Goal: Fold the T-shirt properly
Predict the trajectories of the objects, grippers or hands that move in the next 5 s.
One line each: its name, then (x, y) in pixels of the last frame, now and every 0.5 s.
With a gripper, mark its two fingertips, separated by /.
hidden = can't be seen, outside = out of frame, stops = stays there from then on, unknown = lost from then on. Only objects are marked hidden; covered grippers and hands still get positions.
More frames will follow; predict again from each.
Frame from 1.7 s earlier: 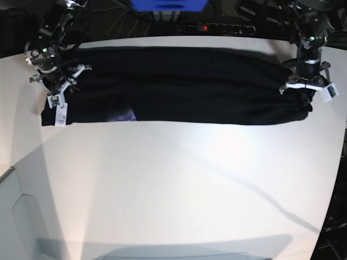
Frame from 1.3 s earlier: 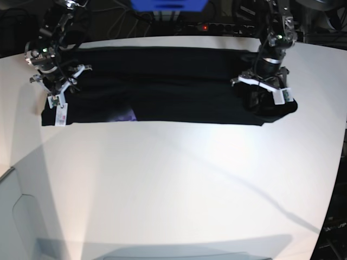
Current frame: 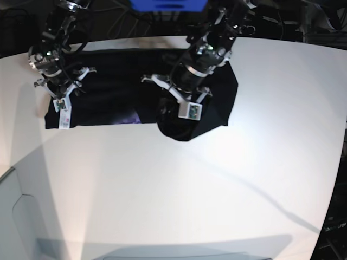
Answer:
black T-shirt: (147, 90) (140, 89) (135, 88) (133, 88) (132, 88) (132, 88) (132, 88) (132, 88) (132, 88) (135, 88) (137, 88)
robot's left gripper: (160, 112)/(157, 111) (135, 101)/(133, 100) (120, 99)/(112, 94) (153, 120)/(122, 104) (203, 118)/(172, 112) (127, 96)/(103, 73) (163, 108)/(135, 93) (154, 90)/(128, 72) (140, 84)/(133, 78) (131, 81)/(130, 81) (115, 65)/(115, 65)
robot's right gripper: (81, 92)/(72, 93) (80, 93)/(72, 95) (80, 93)/(72, 95) (80, 93)/(72, 95) (81, 93)/(72, 95) (81, 93)/(72, 95) (81, 93)/(72, 95) (81, 93)/(72, 95) (81, 93)/(72, 95) (81, 94)/(73, 96) (86, 96)/(77, 98)

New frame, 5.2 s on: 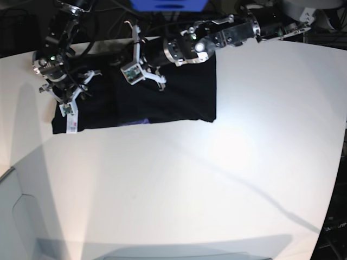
black T-shirt: (137, 88) (137, 88) (137, 88) (137, 88) (137, 88) (138, 89) (138, 91) (133, 92) (142, 95) (169, 100) (173, 101)
robot's left gripper: (117, 69)/(114, 63) (148, 118)/(131, 102) (146, 119)/(129, 109) (223, 126)/(203, 122) (241, 106)/(223, 105) (239, 109)/(222, 109) (239, 114)/(221, 114) (232, 109)/(214, 110) (230, 115)/(213, 117) stops
robot's right gripper: (86, 96)/(77, 98) (86, 97)/(77, 99) (79, 109)/(70, 111) (71, 107)/(57, 110) (66, 106)/(50, 108) (72, 102)/(57, 103) (69, 106)/(67, 106) (59, 108)/(57, 108) (86, 115)/(84, 116) (179, 115)/(177, 117) (194, 109)/(192, 111)

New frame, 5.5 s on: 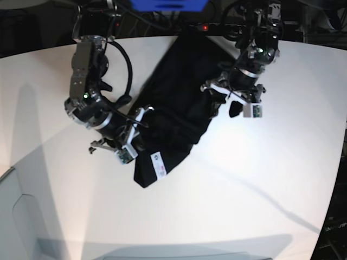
black T-shirt: (178, 102) (165, 107) (152, 113) (151, 112) (162, 110) (181, 112) (192, 112) (187, 109) stops
robot's left gripper: (230, 117)/(211, 116) (224, 82)/(206, 80) (220, 122)/(202, 121) (214, 117)/(195, 112) (242, 109)/(225, 111) (235, 117)/(218, 118) (235, 111)/(218, 112) (272, 107)/(254, 110) (299, 101)/(282, 107) (299, 102)/(282, 108) (306, 101)/(290, 108)
robot's right gripper: (144, 147)/(142, 148) (123, 151)/(121, 152) (84, 145)/(81, 147) (94, 144)/(92, 145) (125, 142)/(122, 143) (209, 126)/(207, 129) (221, 116)/(220, 118) (215, 111)/(210, 121) (202, 131)/(189, 149) (207, 89)/(199, 107) (212, 81)/(207, 102)

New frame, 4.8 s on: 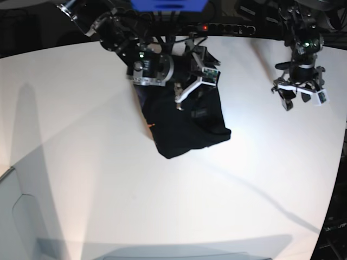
black T-shirt: (184, 106) (187, 108) (187, 108) (187, 108) (189, 107) (193, 104) (192, 103) stops
robot's left gripper: (302, 102)/(286, 108) (296, 108)/(280, 117) (242, 129)/(225, 136) (222, 135)/(217, 137) (234, 128)/(234, 128) (235, 115)/(234, 115) (235, 112)/(235, 112) (237, 107)/(236, 107) (236, 108)/(236, 108) (236, 108)/(236, 108) (236, 111)/(235, 111)
robot's right gripper: (216, 65)/(212, 84) (187, 112)/(177, 131) (185, 101)/(175, 119) (184, 97)/(174, 115) (184, 99)/(174, 117) (188, 120)/(176, 137) (201, 142)/(201, 142) (193, 136)/(193, 136) (174, 144)/(173, 145) (161, 126)/(161, 126) (148, 120)/(148, 120)

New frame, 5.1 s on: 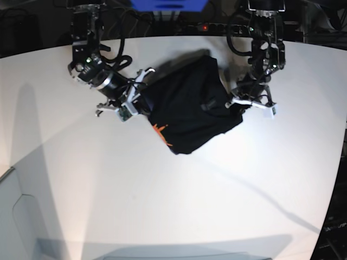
black T-shirt: (190, 103) (189, 104) (188, 104) (188, 104) (188, 104) (189, 103) (179, 114) (163, 109) (145, 100) (138, 97) (138, 98)
robot's left gripper: (236, 111)/(235, 111) (241, 109)/(236, 112) (246, 96)/(231, 102) (230, 91)/(216, 97) (230, 96)/(218, 103) (229, 87)/(220, 92) (217, 102)/(216, 102) (197, 125)/(196, 125) (156, 128)/(156, 126) (148, 129)/(148, 128) (144, 144)/(146, 135)
robot's right gripper: (149, 112)/(148, 113) (143, 102)/(142, 103) (123, 117)/(123, 118) (111, 109)/(110, 109) (110, 108)/(110, 108) (109, 107)/(108, 107) (88, 112)/(88, 113) (59, 115)/(59, 115) (43, 108)/(43, 108) (47, 105)/(47, 105) (48, 106)/(47, 106)

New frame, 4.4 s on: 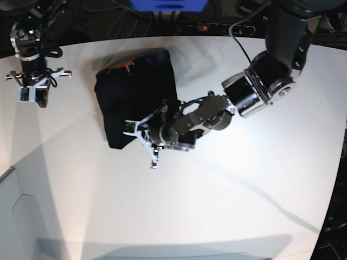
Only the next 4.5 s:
robot's left gripper: (149, 128)/(149, 127) (144, 133)/(144, 132) (131, 177)/(136, 153) (277, 194)/(257, 180) (307, 121)/(287, 115) (307, 104)/(287, 98) (298, 65)/(277, 59) (307, 40)/(287, 37) outside outside
robot's right gripper: (45, 106)/(44, 106) (48, 106)/(47, 106) (61, 112)/(60, 112) (107, 103)/(106, 103) (112, 90)/(111, 90) (110, 90)/(109, 91) (97, 85)/(97, 85) (80, 75)/(80, 75) (83, 7)/(83, 7) outside

